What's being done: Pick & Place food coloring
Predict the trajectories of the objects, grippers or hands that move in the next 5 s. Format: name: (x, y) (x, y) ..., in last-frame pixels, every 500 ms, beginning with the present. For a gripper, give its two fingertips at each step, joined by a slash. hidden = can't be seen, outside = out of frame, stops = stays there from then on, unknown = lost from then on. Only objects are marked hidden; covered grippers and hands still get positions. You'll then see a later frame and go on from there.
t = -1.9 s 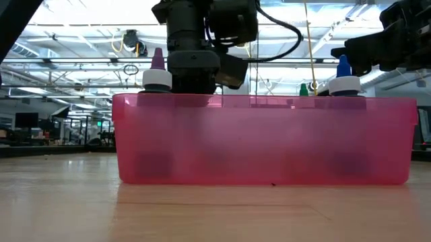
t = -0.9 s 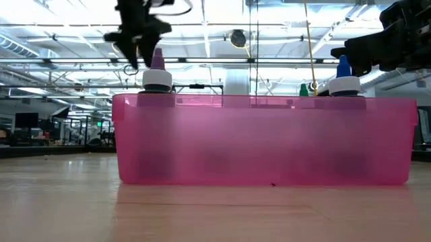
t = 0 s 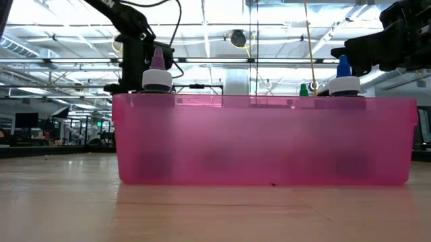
black-capped food coloring bottle: hidden hidden hidden hidden hidden hidden hidden (182, 89) (180, 102) (177, 118) (177, 122)
robot's left gripper: (126, 120)/(137, 120) (125, 127)/(135, 128) (115, 134)/(126, 136) (117, 138)/(127, 140) (121, 138)/(128, 140) (135, 102)/(139, 102) (168, 58)/(172, 53) (176, 96)/(179, 93) (173, 97)/(176, 95) (166, 119)/(169, 118) (172, 132)/(176, 131)

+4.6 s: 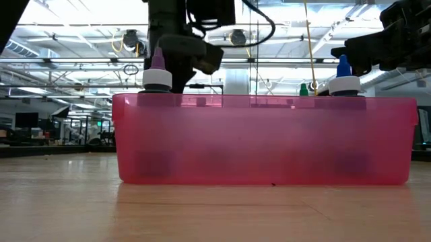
robot's left gripper: (167, 124)/(170, 123) (175, 132)/(180, 131) (172, 91)/(177, 79) outside outside (103, 19)/outside (111, 51)/(102, 35) (112, 64)/(99, 48) (112, 61)/(100, 46) stops

